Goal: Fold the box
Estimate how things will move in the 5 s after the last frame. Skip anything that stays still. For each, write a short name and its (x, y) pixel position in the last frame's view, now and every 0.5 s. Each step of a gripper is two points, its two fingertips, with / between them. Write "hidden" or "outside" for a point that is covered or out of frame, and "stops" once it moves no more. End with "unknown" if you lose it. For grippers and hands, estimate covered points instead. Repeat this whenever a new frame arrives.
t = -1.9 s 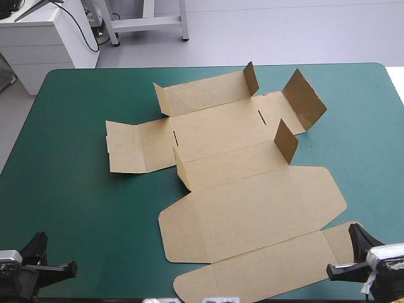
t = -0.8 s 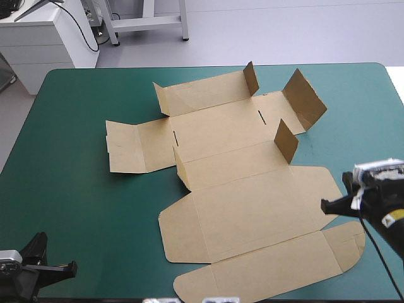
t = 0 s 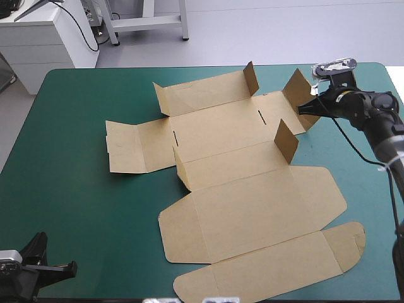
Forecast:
brown cardboard box: (241, 181) (241, 181) (241, 181) (243, 179) (245, 179) (234, 191) (212, 199) (192, 192) (186, 193) stops
left gripper: (39, 234)/(44, 233) (39, 234)/(44, 233) (39, 234)/(44, 233) (39, 234)/(44, 233) (39, 234)/(44, 233) (39, 234)/(44, 233) (39, 234)/(44, 233) (39, 234)/(44, 233) (39, 234)/(44, 233) (39, 234)/(44, 233) (39, 216)/(44, 215)
right gripper: (319, 98)/(330, 96) (316, 103)/(330, 93) (308, 107)/(317, 100) (300, 109)/(305, 105) (285, 102)/(287, 99) (242, 101)/(244, 98) (191, 106)/(193, 102) (159, 116)/(160, 112) (152, 123)/(153, 117) (152, 138)/(156, 116) (175, 137)/(185, 118)

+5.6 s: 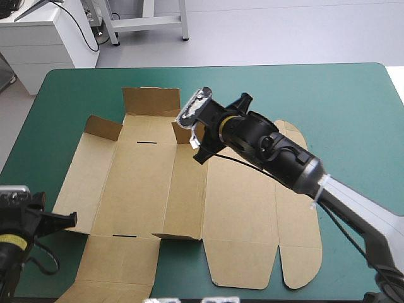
brown cardboard box: (184, 195) (184, 195) (184, 195) (184, 195) (184, 195) (184, 195) (188, 194) (197, 185) (195, 184) (187, 189) (195, 190)
left gripper: (39, 194)/(44, 193) (51, 179)/(54, 181) (63, 165)/(65, 169) (60, 172)/(55, 176) (71, 178)/(49, 186) (91, 184)/(66, 198) (93, 187)/(83, 194) (102, 179)/(98, 183) (115, 152)/(112, 154) (128, 117)/(125, 117) (151, 117)/(150, 118)
right gripper: (203, 136)/(221, 119) (245, 157)/(270, 144) (288, 178)/(319, 169) (315, 196)/(350, 191) (323, 205)/(359, 200) (324, 206)/(360, 201) (323, 206)/(360, 201) (323, 206)/(360, 201) (323, 209)/(360, 204) (324, 213)/(360, 208) (324, 213)/(360, 208)

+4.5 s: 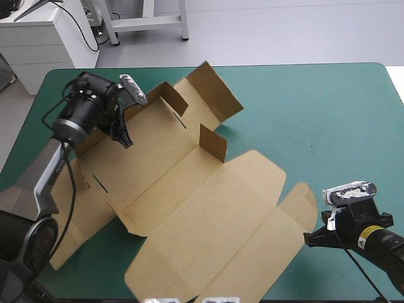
brown cardboard box: (187, 189) (195, 190) (202, 191) (210, 192) (209, 194) (208, 194) (208, 194) (206, 196) stops
left gripper: (127, 117)/(124, 117) (150, 117)/(149, 118) (174, 117)/(173, 119) (197, 117)/(197, 120) (193, 120)/(193, 123) stops
right gripper: (324, 213)/(360, 208) (324, 213)/(360, 208) (324, 213)/(360, 209) (324, 213)/(360, 209) (326, 165)/(364, 162) (321, 101)/(351, 97) (304, 105)/(316, 104) (290, 139)/(293, 136) (273, 157)/(277, 150) (264, 162)/(281, 145) (256, 164)/(276, 145)

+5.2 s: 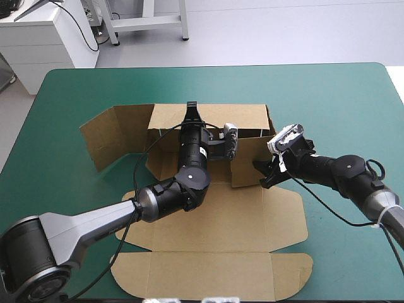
brown cardboard box: (204, 196) (205, 196) (210, 196) (213, 194) (214, 189) (216, 185) (217, 185) (223, 183) (228, 182) (232, 183) (232, 188)
left gripper: (193, 120)/(193, 123) (194, 120)/(194, 123) (195, 120)/(195, 123) (198, 117)/(199, 131) (204, 118)/(204, 145) (200, 124)/(198, 149) (147, 101)/(156, 124) (113, 110)/(119, 126) (79, 119)/(82, 128) (54, 125)/(56, 129) (58, 124)/(59, 127)
right gripper: (253, 164)/(273, 145) (258, 150)/(272, 141) (265, 145)/(272, 141) (265, 141)/(271, 138) (263, 134)/(268, 132) (260, 128)/(265, 126) (261, 126)/(266, 124) (267, 119)/(272, 117) (272, 112)/(277, 110) (277, 110)/(282, 108) (279, 121)/(284, 120)

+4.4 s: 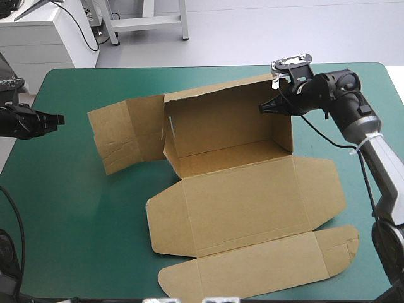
brown cardboard box: (232, 181) (232, 187) (232, 192) (231, 189) (230, 185) (230, 184) (230, 184) (229, 187) (242, 183) (246, 176) (250, 168)
left gripper: (54, 126)/(55, 129) (57, 124)/(58, 128) (60, 123)/(61, 126) (58, 126)/(60, 130) (57, 128)/(58, 131) (56, 128)/(58, 131) (56, 128)/(57, 131) (56, 128)/(57, 131) (58, 118)/(60, 121) (92, 118)/(93, 122) (128, 119)/(128, 123)
right gripper: (276, 107)/(282, 105) (278, 118)/(283, 117) (280, 129)/(285, 129) (278, 131)/(283, 130) (272, 126)/(296, 127) (270, 126)/(298, 127) (265, 136)/(291, 137) (274, 138)/(282, 137) (282, 124)/(287, 123) (285, 114)/(290, 112) (288, 104)/(293, 102)

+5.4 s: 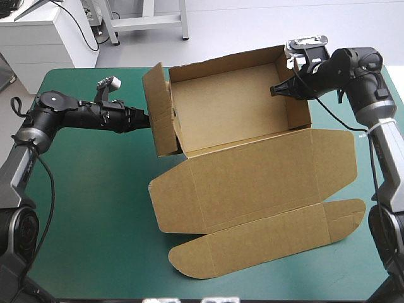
brown cardboard box: (252, 161) (254, 161) (255, 161) (254, 159) (253, 156) (255, 154) (257, 152) (250, 152) (245, 156) (234, 182) (226, 198)
left gripper: (159, 121)/(159, 125) (162, 113)/(161, 119) (169, 103)/(167, 112) (172, 99)/(169, 110) (175, 96)/(170, 109) (192, 100)/(179, 106) (198, 103)/(173, 106) (189, 105)/(163, 109) (178, 108)/(166, 109) (193, 128)/(174, 129) (183, 139)/(175, 139)
right gripper: (290, 95)/(295, 94) (291, 95)/(296, 94) (292, 96)/(297, 95) (293, 95)/(298, 93) (293, 93)/(298, 91) (293, 89)/(298, 88) (292, 85)/(297, 83) (282, 82)/(288, 80) (287, 86)/(292, 84) (283, 124)/(288, 124) (279, 147)/(284, 147)

